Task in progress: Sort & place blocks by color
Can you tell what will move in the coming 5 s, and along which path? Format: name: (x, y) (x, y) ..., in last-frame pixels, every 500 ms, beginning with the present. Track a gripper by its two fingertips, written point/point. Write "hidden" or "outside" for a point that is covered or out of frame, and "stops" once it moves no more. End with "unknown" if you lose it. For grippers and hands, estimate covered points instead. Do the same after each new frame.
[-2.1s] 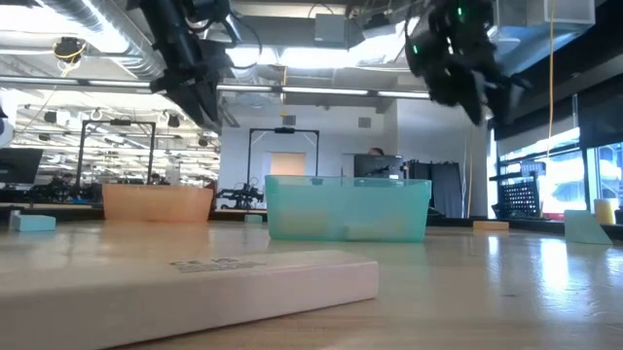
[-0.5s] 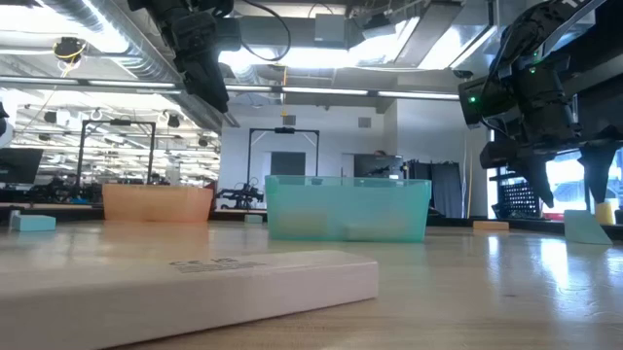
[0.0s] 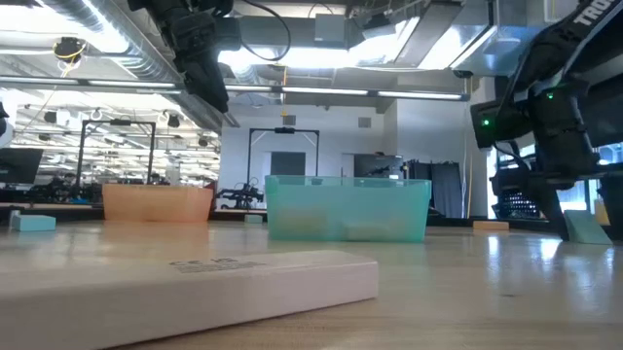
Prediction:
teal wedge block: (585, 227) (585, 227) (575, 227) (458, 148) (399, 97) (378, 65) (356, 32) (356, 23) (356, 14) (356, 7) (356, 7)
robot's left gripper: (227, 110)/(227, 101) (227, 110)/(227, 101) (227, 111)/(227, 101) (229, 110)/(224, 104) (272, 73)/(264, 73) (289, 47)/(282, 47) (303, 8)/(303, 10) outside/(331, 2) outside outside/(348, 3) (339, 2)/(347, 7)
robot's right gripper: (564, 241)/(619, 238) (563, 246)/(615, 245) (553, 240)/(576, 240) (421, 153)/(430, 166) (396, 90)/(396, 106) (368, 57)/(365, 72) (343, 22)/(343, 37) (341, 4)/(341, 21) outside/(339, 14) stops

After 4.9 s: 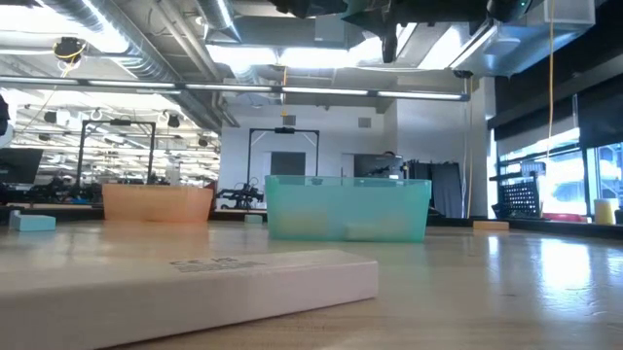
robot's left gripper: (339, 2)/(347, 6) (330, 5)/(339, 13) (329, 7)/(337, 16) (329, 7)/(337, 16) (330, 6)/(338, 15) (330, 6)/(338, 15) outside/(345, 8) outside/(347, 4) (327, 17)/(333, 28) (319, 28)/(321, 44) (324, 19)/(319, 42)
robot's right gripper: outside/(339, 14) outside/(339, 15) outside/(339, 13) outside/(339, 10) outside/(339, 10) outside/(339, 10) outside/(339, 9) outside/(341, 10) outside/(345, 6) stops

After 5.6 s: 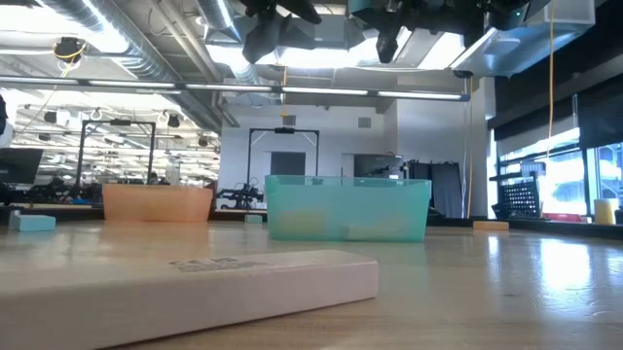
robot's left gripper: (321, 20)/(316, 45) (323, 15)/(317, 44) (325, 15)/(319, 44) (330, 12)/(324, 42) (340, 5)/(337, 31) outside/(341, 14) outside/(355, 7) outside/(359, 9) outside/(359, 9) outside/(362, 6) outside/(364, 9)

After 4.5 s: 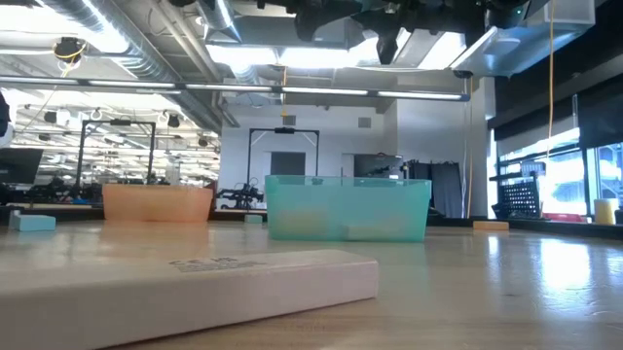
teal wedge block: (365, 3) (367, 4) (365, 3) (363, 3) (345, 3) hidden hidden hidden hidden hidden hidden
robot's left gripper: outside/(362, 6) outside/(364, 9) outside/(365, 7) outside/(361, 8) outside/(350, 9) outside outside outside outside outside outside
robot's right gripper: outside/(347, 10) outside/(347, 12) outside/(346, 13) outside/(353, 14) outside/(380, 3) outside outside stops

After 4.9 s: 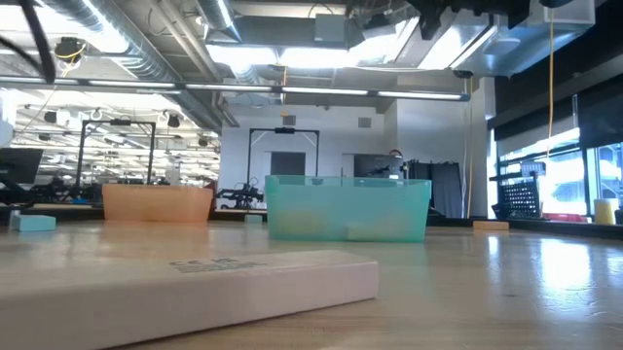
robot's left gripper: outside outside outside outside outside outside (49, 117)/(85, 118) (75, 123)/(105, 123) (72, 121)/(93, 120) (68, 117)/(81, 115) (59, 114)/(69, 111)
robot's right gripper: outside outside outside outside outside outside outside/(396, 1) outside/(408, 11) outside outside (391, 24)/(332, 76)

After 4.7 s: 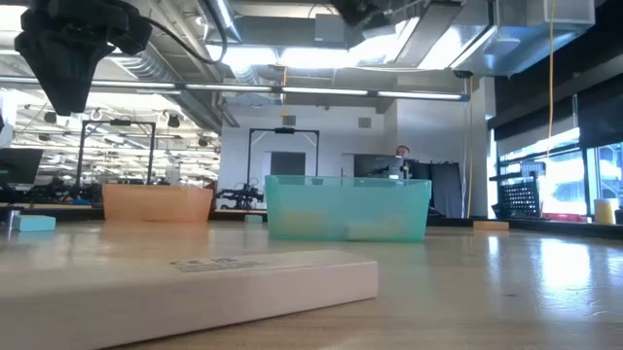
long pale wooden block: (175, 295) (175, 295) (175, 295) (172, 291) (153, 256) (132, 154) (184, 42) (239, 43) (238, 34) (232, 20) (232, 19)
robot's left gripper: (65, 116)/(76, 113) (59, 114)/(67, 110) (60, 114)/(68, 110) (60, 114)/(68, 110) (60, 114)/(68, 110) (108, 109)/(95, 110) (125, 79)/(103, 87) (166, 10)/(157, 23) outside/(170, 16) outside/(199, 14) (225, 13)/(217, 28)
robot's right gripper: outside (375, 63)/(313, 110) (345, 206)/(284, 216) (332, 293)/(281, 275) (291, 291)/(277, 287) (208, 150)/(214, 164) (228, 24)/(233, 44) (274, 39)/(274, 53) (265, 33)/(264, 48) (261, 23)/(258, 37) (261, 23)/(258, 37)

